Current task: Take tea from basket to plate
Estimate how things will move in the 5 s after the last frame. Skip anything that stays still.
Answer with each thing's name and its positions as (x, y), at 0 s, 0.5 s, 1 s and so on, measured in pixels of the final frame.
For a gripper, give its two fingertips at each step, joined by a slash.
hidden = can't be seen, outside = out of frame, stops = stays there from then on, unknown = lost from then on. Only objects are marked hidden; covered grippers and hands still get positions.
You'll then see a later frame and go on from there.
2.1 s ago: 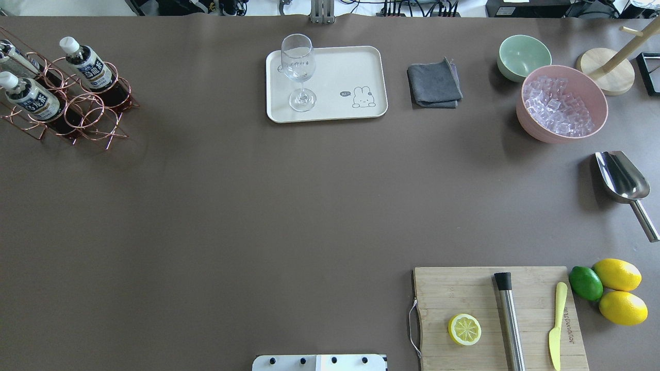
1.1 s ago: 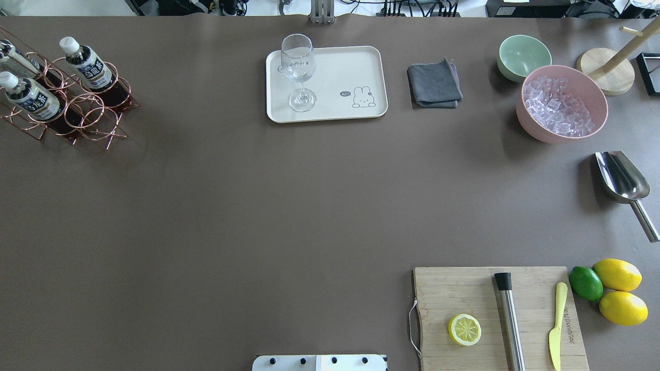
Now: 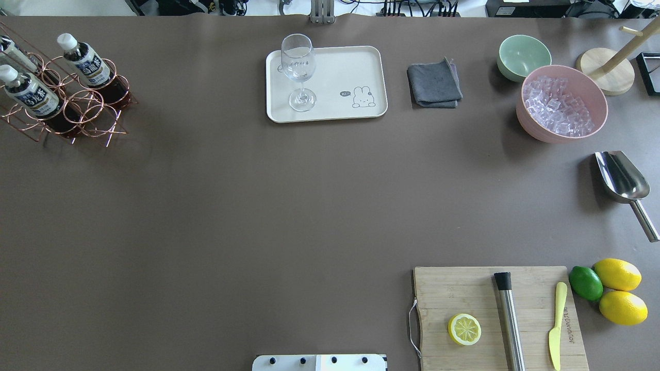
copper wire basket: (62, 91) (52, 88) (128, 116) (210, 146) (291, 176) (336, 229) (333, 227) (325, 245) (322, 238) stops
tea bottle with white cap: (95, 72) (88, 64) (166, 89) (249, 116) (332, 144) (376, 207) (377, 203) (366, 222) (362, 217) stops
tea bottle with white cap: (40, 101) (33, 97) (113, 127) (197, 160) (282, 192) (323, 243) (323, 247) (315, 262) (313, 255) (308, 253) (308, 256)
tea bottle with white cap: (23, 62) (13, 70) (84, 94) (160, 121) (235, 146) hidden (287, 190) hidden hidden hidden hidden
robot's left gripper: outside outside (22, 38)/(24, 29) (136, 87)/(137, 77) (259, 131)/(260, 120) (324, 194)/(324, 182) (318, 202)/(319, 190) (314, 214)/(315, 202) (304, 216)/(306, 205) (302, 221)/(304, 210) (303, 222)/(305, 211)
robot's right gripper: outside outside outside outside outside outside outside outside outside outside (612, 102)/(623, 71)

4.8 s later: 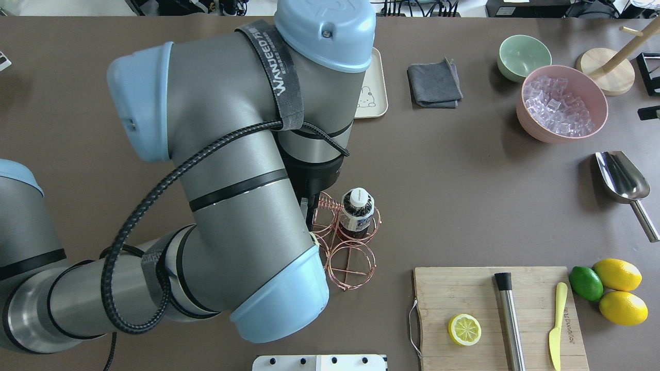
copper wire basket: (319, 236) (321, 248) stops
robot's left gripper: (303, 222)/(305, 211) (303, 223)/(305, 211) (303, 223)/(305, 212) (307, 233)/(309, 222) (310, 241)/(312, 230) stops
robot's right gripper: (640, 114)/(652, 86) (575, 98)/(588, 70) (462, 137)/(479, 112) (416, 175)/(429, 139) (390, 202)/(404, 160) (372, 227)/(388, 184) (360, 232)/(377, 189) (355, 233)/(373, 190) (352, 226)/(368, 191) (351, 223)/(365, 193) (351, 217)/(361, 197)

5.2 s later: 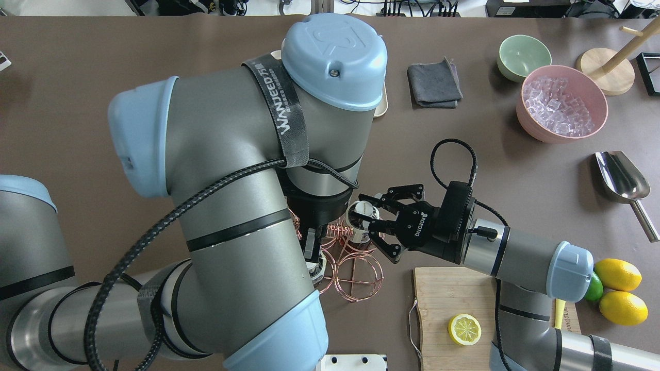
copper wire basket: (323, 251) (323, 251) (323, 251) (323, 251) (322, 253) (310, 248) (265, 209) (150, 142) (69, 106) (25, 93) (39, 80)
tea bottle with white cap: (362, 224) (364, 217) (368, 199) (399, 161) (425, 125) (422, 91) (404, 60) (388, 41) (384, 40) (377, 54) (369, 66)
tea bottle with white cap: (309, 265) (309, 265) (309, 265) (309, 265) (307, 269) (290, 262) (244, 222) (126, 151) (45, 112) (2, 100) (18, 90)
tea bottle with white cap: hidden hidden hidden hidden (274, 218) (266, 211) (224, 170) (116, 97) (38, 62) (2, 62) (8, 60)
robot's left gripper: (311, 248)/(313, 237) (312, 251)/(314, 239) (312, 251)/(314, 240) (311, 251)/(314, 240) (306, 249)/(309, 237) (277, 229)/(281, 218) (216, 180)/(222, 170) (59, 81)/(68, 73) outside outside outside
robot's right gripper: (352, 213)/(359, 198) (352, 201)/(360, 185) (353, 182)/(362, 165) (387, 129)/(397, 112) (417, 94)/(426, 78) (410, 60)/(419, 47) (391, 21)/(402, 9) outside outside (381, 18)/(392, 13) (371, 33)/(383, 28)

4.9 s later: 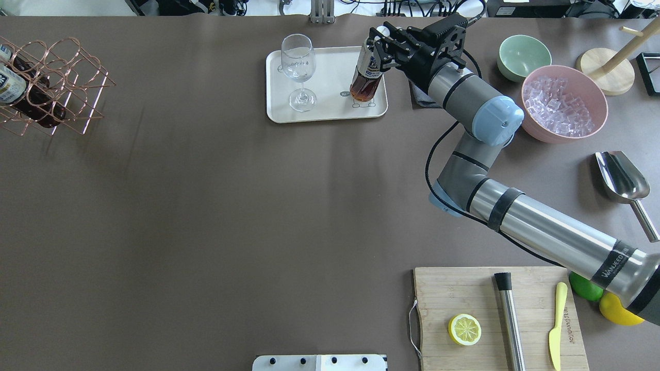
copper wire basket: (39, 80) (36, 80) (32, 81) (23, 85) stops
tea bottle with white cap: (19, 91) (15, 89) (11, 89) (3, 97) stops
robot's right gripper: (372, 32)/(384, 27) (369, 37)/(381, 32) (360, 43)/(382, 33) (353, 45)/(386, 30) (353, 55)/(385, 38) (366, 84)/(397, 64) (394, 106)/(425, 86) (495, 130)/(526, 116) (623, 168)/(658, 164) outside outside

